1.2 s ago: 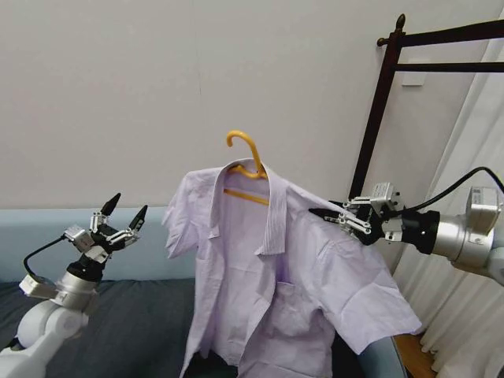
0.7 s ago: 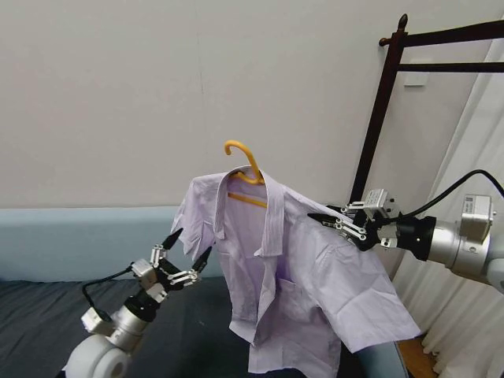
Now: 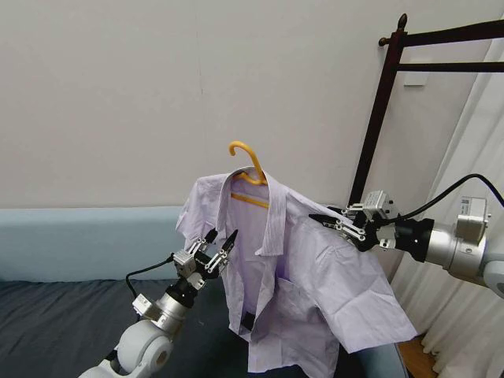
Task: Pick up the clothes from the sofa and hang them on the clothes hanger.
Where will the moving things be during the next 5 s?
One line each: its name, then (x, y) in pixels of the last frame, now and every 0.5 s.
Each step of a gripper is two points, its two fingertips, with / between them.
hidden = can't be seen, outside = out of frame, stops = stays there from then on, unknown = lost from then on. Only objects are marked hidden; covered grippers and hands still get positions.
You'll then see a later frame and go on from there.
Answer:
lavender short-sleeved shirt: (292, 270) (292, 268) (293, 265) (293, 263) (296, 264) (295, 264) (293, 262) (289, 256) (299, 248) (351, 228) (405, 191)
yellow clothes hanger: (258, 188) (263, 183) (267, 179) (272, 174) (273, 175) (271, 176) (271, 175) (271, 170) (281, 153) (342, 120) (423, 82)
robot's left gripper: (220, 227)/(234, 234) (226, 220)/(226, 220) (250, 220)/(251, 221) (229, 224)/(246, 231) (236, 225)/(261, 247) (256, 220)/(276, 237) (262, 217)/(267, 221) (251, 197)/(251, 197) (240, 210)/(247, 215) (206, 230)/(229, 243) (197, 233)/(225, 248)
robot's right gripper: (315, 211)/(314, 214) (318, 210)/(316, 212) (315, 209)/(313, 211) (323, 201)/(321, 203) (321, 203)/(319, 204) (321, 203)/(320, 204) (321, 203)/(319, 205) (321, 198)/(319, 200) (331, 184)/(329, 185) (387, 153)/(385, 154) (483, 111)/(479, 112)

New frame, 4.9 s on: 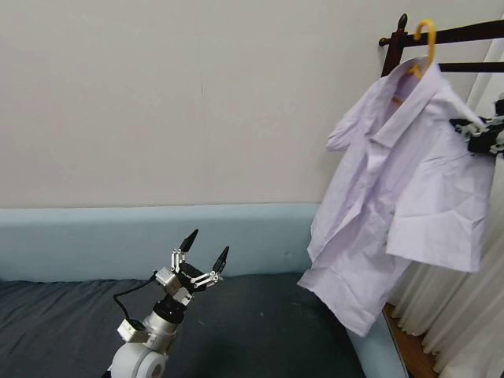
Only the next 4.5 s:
lavender short-sleeved shirt: (402, 191) (420, 191) (437, 191) (424, 183) (417, 183) (413, 186) (405, 189) (413, 183) stops
yellow clothes hanger: (420, 81) (437, 88) (455, 95) (452, 92) (449, 94) (448, 98) (440, 102) stops
robot's left gripper: (197, 233)/(225, 248) (198, 230)/(225, 246) (201, 235)/(228, 251) (197, 236)/(224, 251) (196, 239)/(223, 254) (194, 241)/(221, 254) (160, 276)/(192, 275) (149, 318)/(182, 309) (153, 321)/(186, 313) (153, 320)/(186, 312)
robot's right gripper: (465, 116)/(461, 117) outside (486, 137)/(482, 137) (469, 127)/(466, 127) (457, 129)/(454, 129) (450, 138)/(439, 138) (386, 184)/(358, 189) (351, 288)/(318, 293) (349, 293)/(316, 299) (349, 292)/(316, 298)

